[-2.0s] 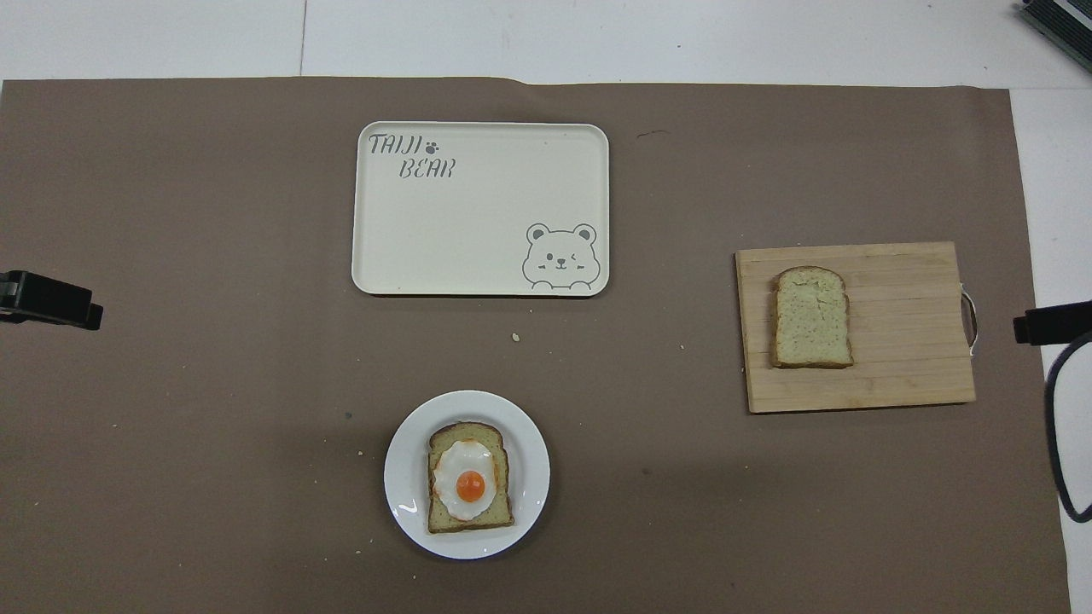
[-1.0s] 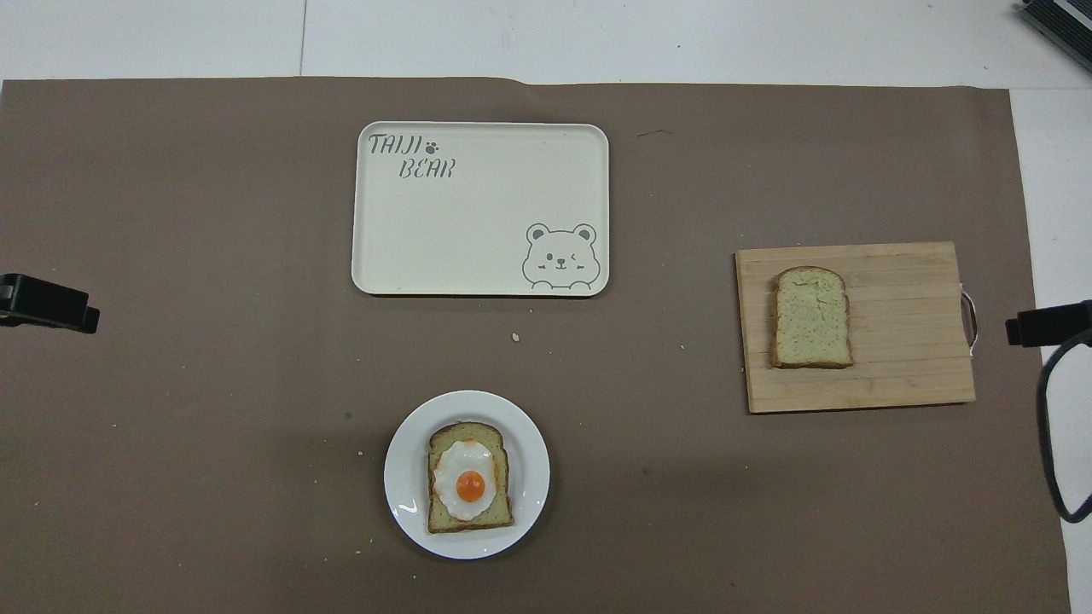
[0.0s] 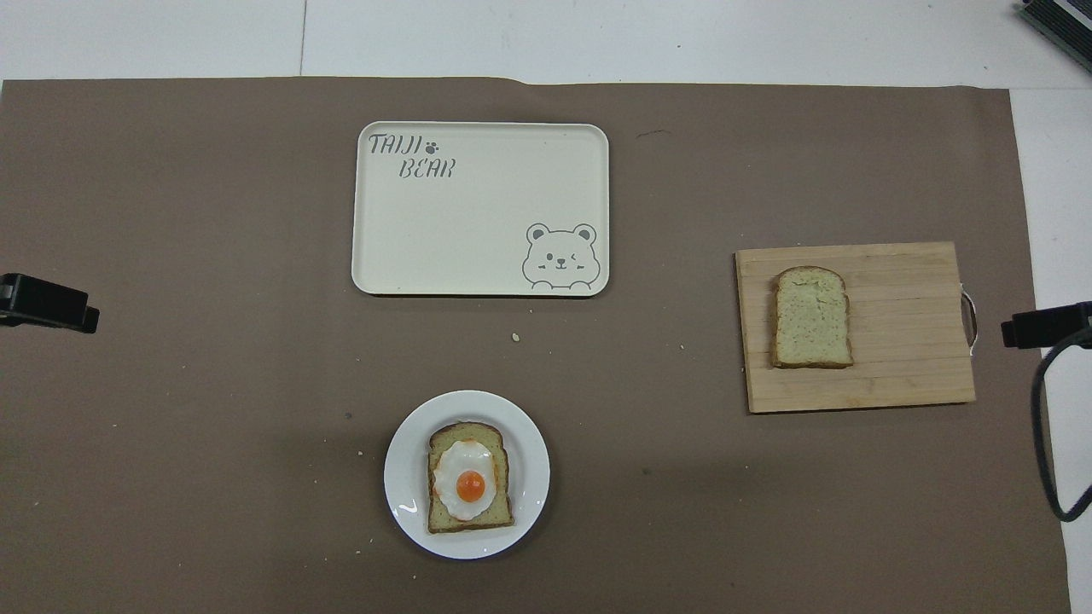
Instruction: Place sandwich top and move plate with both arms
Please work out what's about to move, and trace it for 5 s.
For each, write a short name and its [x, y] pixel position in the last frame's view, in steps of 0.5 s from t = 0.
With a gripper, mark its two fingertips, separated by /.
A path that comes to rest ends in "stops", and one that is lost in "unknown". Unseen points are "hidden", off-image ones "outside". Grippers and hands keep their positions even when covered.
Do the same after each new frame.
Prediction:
robot's right gripper: outside/[1013, 334] outside/[1012, 331] outside/[1011, 330] outside/[1011, 330] outside/[1011, 330] outside/[993, 318] [1032, 282]/[943, 290] [952, 252]/[878, 258] [914, 257]/[852, 265] [887, 272]/[832, 280] [870, 288]/[818, 295]

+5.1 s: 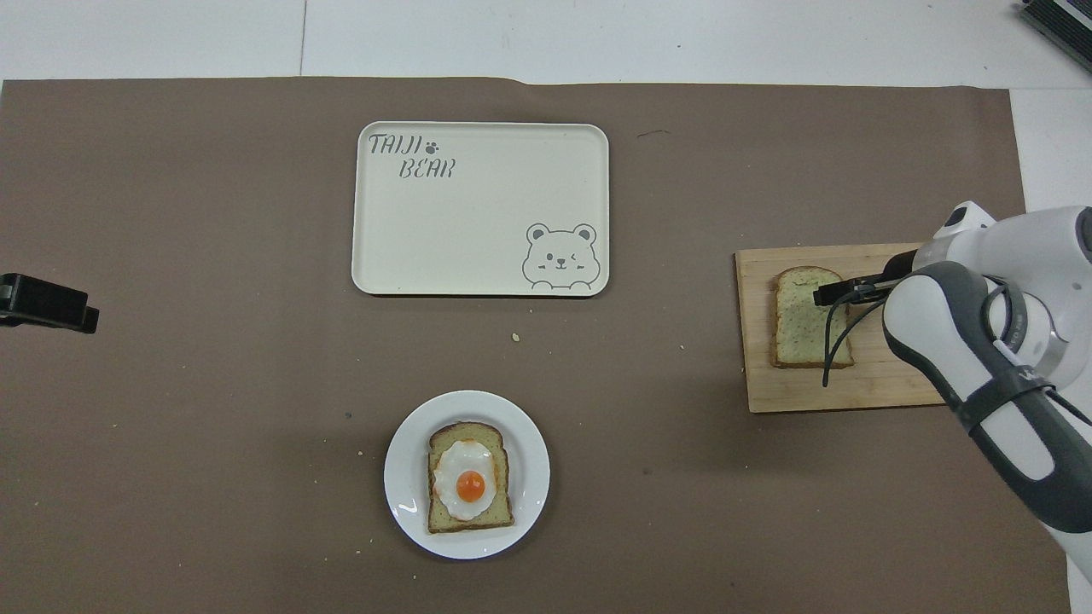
plain bread slice: [812, 317] [812, 317] [814, 316] [814, 316] [814, 314] [821, 316] [804, 334] [752, 362] [653, 388] [559, 408] [497, 423]
robot's right gripper: [869, 291]/[817, 297] [861, 297]/[819, 301] [842, 298]/[830, 299] [841, 298]/[832, 299] [840, 297]/[835, 297] [852, 291]/[847, 292] [851, 318]/[846, 318] [792, 337]/[787, 338] [694, 362]/[688, 362] [600, 381]/[593, 381] [530, 399]/[524, 400]

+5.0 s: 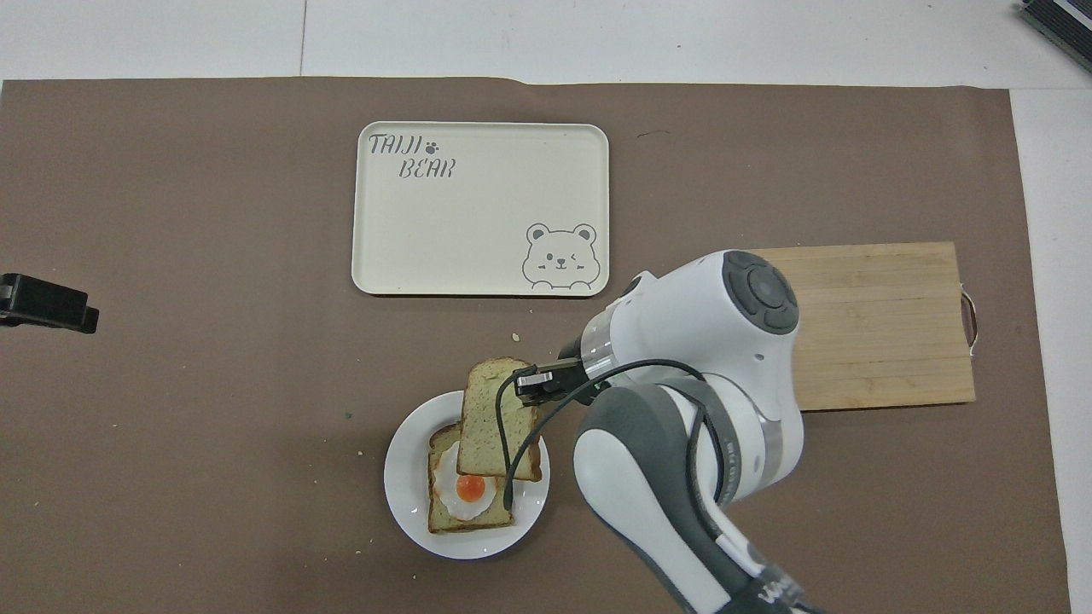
plain bread slice: [500, 420] [471, 459] [467, 472] [463, 474] [464, 464] stops
robot's left gripper: [82, 323]/outside [82, 323]/outside [82, 323]/outside [82, 323]/outside [86, 323]/outside [80, 323]/outside [84, 324]/outside [119, 338]/[27, 335] [195, 345]/[122, 341] [273, 342]/[218, 337] [351, 378]/[307, 367]
robot's right gripper: [535, 395]/[529, 396] [503, 435]/[497, 436] [494, 451]/[488, 452] [494, 451]/[488, 452] [501, 426]/[478, 429] [563, 375]/[501, 386] [658, 318]/[595, 331] [758, 310]/[686, 320] [905, 323]/[826, 324] [985, 324]/[900, 317] [1060, 330]/[965, 321]

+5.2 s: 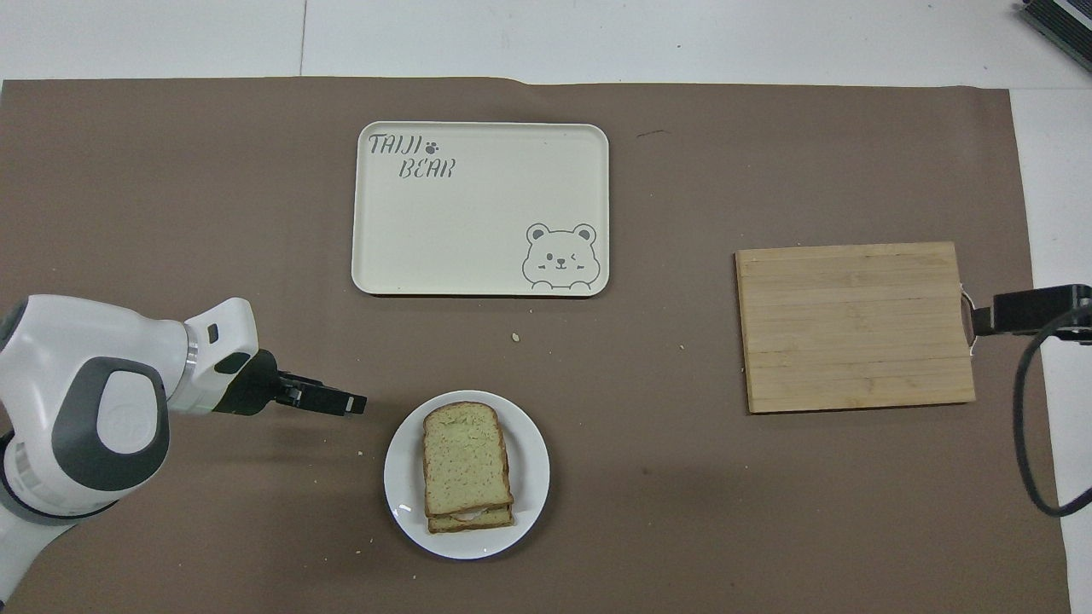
plain bread slice: [466, 459] [466, 459] [466, 459] [471, 460] [476, 461] [468, 426] [449, 344] [452, 253] [474, 204] stops
round white plate: [466, 474] [466, 474] [467, 474] [473, 474] [476, 475] [467, 442] [448, 361] [452, 270] [473, 221] stops
bread slice with egg topping: [469, 478] [469, 478] [469, 478] [474, 479] [478, 480] [470, 447] [451, 367] [456, 276] [475, 226] stops
fried egg: [464, 479] [464, 479] [464, 479] [469, 481] [473, 482] [465, 449] [446, 368] [451, 277] [471, 227] stops
robot's left gripper: [359, 404]/[319, 391] [378, 466]/[342, 455] [406, 482]/[379, 475] [413, 485]/[391, 481] [408, 488]/[405, 487] [401, 471]/[399, 471] [374, 387]/[373, 388] [376, 282]/[375, 283] [407, 220]/[406, 221] [412, 230]/[410, 231] [386, 211]/[366, 222]
robot's right gripper: [1083, 330]/[984, 321] [1076, 318]/[977, 316] outside/[1001, 322] outside/[999, 322] outside/[1028, 313] outside/[1019, 326] outside/[1011, 329] stops

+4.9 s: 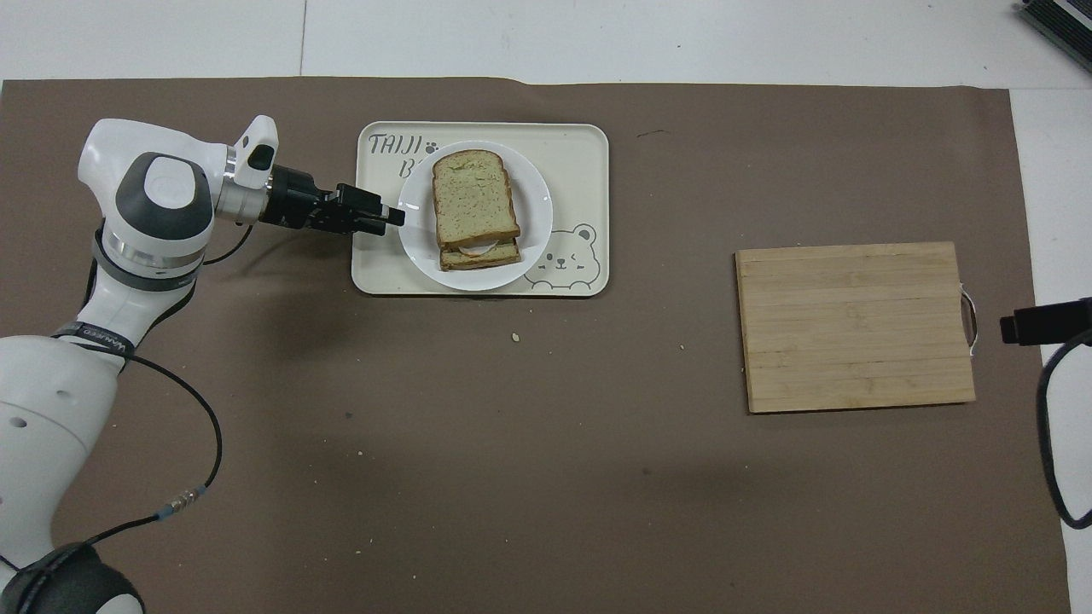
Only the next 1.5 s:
robot's left gripper: [399, 219]/[383, 228] [340, 204]/[300, 212] [251, 203]/[185, 206] [147, 243]/[57, 247]

